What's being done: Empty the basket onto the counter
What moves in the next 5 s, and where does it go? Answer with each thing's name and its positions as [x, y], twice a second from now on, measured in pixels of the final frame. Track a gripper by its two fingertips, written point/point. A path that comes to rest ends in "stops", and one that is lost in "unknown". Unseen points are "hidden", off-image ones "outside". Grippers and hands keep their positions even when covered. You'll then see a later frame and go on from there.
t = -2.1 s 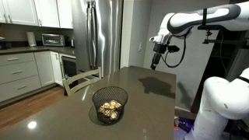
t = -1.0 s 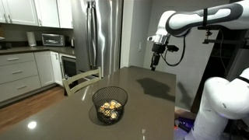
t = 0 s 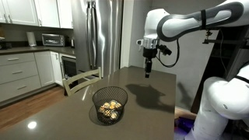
black wire mesh basket: [110, 105] [110, 105] [110, 105] [110, 105] [110, 105] [110, 105] [110, 106] [111, 110] [112, 108] [116, 103] [120, 96]
orange wrapped candy: [113, 103] [113, 103] [113, 103] [113, 103] [113, 103] [113, 103] [112, 104] [110, 108] [111, 106] [115, 101] [117, 95]
orange wrapped candy: [107, 105] [107, 105] [107, 105] [107, 105] [107, 105] [107, 105] [106, 108] [106, 113] [108, 112] [112, 107] [117, 101]
orange wrapped candy: [102, 109] [102, 109] [102, 109] [102, 109] [102, 109] [102, 109] [102, 112] [103, 119] [105, 118] [110, 114] [115, 107]
orange wrapped candy: [112, 107] [112, 107] [112, 107] [112, 107] [112, 107] [112, 107] [112, 109] [115, 114] [117, 113] [120, 108] [123, 102]
orange wrapped candy: [118, 105] [118, 105] [118, 105] [118, 105] [118, 105] [118, 105] [118, 107] [118, 111] [119, 108] [123, 103] [126, 97]
orange wrapped candy: [114, 115] [114, 115] [114, 115] [114, 115] [114, 115] [114, 115] [114, 117] [117, 121] [119, 120] [123, 114] [127, 107]
orange wrapped candy: [107, 112] [107, 112] [107, 112] [107, 112] [107, 112] [107, 112] [108, 116] [110, 124] [112, 122] [116, 117] [121, 110]
gripper: [147, 71]/[147, 77] [147, 72]/[146, 78] [143, 76]/[141, 83] [133, 77]/[126, 82] [128, 82]/[120, 87] [127, 87]/[120, 91] [124, 91]/[121, 93] [122, 94]/[121, 95] [122, 92]/[122, 93] [125, 87]/[125, 88] [129, 81]/[128, 81]

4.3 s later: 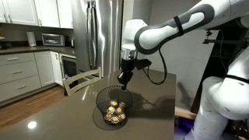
black wire mesh basket: [114, 105] [118, 98] [122, 92] [124, 86] [126, 80] [128, 74] [132, 68] [135, 65] [135, 63] stops
orange wrapped candy: [114, 103] [116, 97] [119, 90] [120, 84] [123, 77] [126, 70] [130, 64] [134, 63] [135, 67] [129, 74] [115, 85]
orange wrapped candy: [111, 110] [115, 103] [120, 96] [121, 90] [123, 83] [127, 75] [132, 68] [134, 67] [132, 80] [127, 96] [121, 97]
orange wrapped candy: [108, 116] [113, 109] [118, 102] [120, 96] [123, 89] [126, 80] [130, 73] [131, 85] [127, 96] [120, 96] [111, 96]
orange wrapped candy: [119, 110] [122, 104] [125, 98] [127, 92] [129, 85] [131, 77] [135, 71] [139, 68] [137, 71] [134, 83] [135, 101]
orange wrapped candy: [122, 105] [125, 99] [129, 93] [130, 87] [133, 81] [136, 74] [140, 68] [142, 67] [140, 69] [141, 76] [149, 92]
orange wrapped candy: [122, 116] [126, 109] [130, 102] [131, 96] [133, 89] [135, 82] [138, 75] [139, 71] [144, 85] [151, 103] [151, 103]
orange wrapped candy: [115, 120] [119, 112] [124, 105] [126, 99] [128, 92] [131, 84] [134, 76] [136, 87] [139, 102] [143, 107] [143, 108]
gripper: [124, 89]/[124, 89] [128, 83]/[127, 83] [130, 77]/[130, 77] [131, 73]/[130, 73] [132, 66]/[132, 67] [135, 61]/[134, 62] [139, 55]/[138, 55] [141, 52]/[141, 53] [142, 51]/[141, 51] stops

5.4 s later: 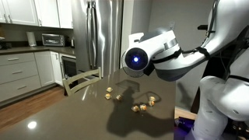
black wire mesh basket: [135, 63] [132, 69] [130, 73] [130, 76] [130, 78] [130, 80] [131, 80] [130, 79] stops
gripper: [140, 51]/[140, 51] [137, 57]/[137, 57] [136, 61]/[136, 61] [137, 60]/[137, 61] [136, 64]/[136, 65] [136, 67]/[136, 68] [137, 67]/[137, 67] [138, 67]/[138, 67] [137, 66]/[136, 66] [137, 67]/[137, 67] [138, 68]/[137, 68]

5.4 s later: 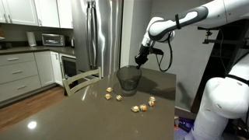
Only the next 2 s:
black wire mesh basket: [129, 78] [131, 81] [132, 83] stops
gripper: [138, 69]/[137, 69] [139, 70]/[138, 70] [140, 71]/[137, 71] [142, 68]/[136, 69] [141, 65]/[134, 67]

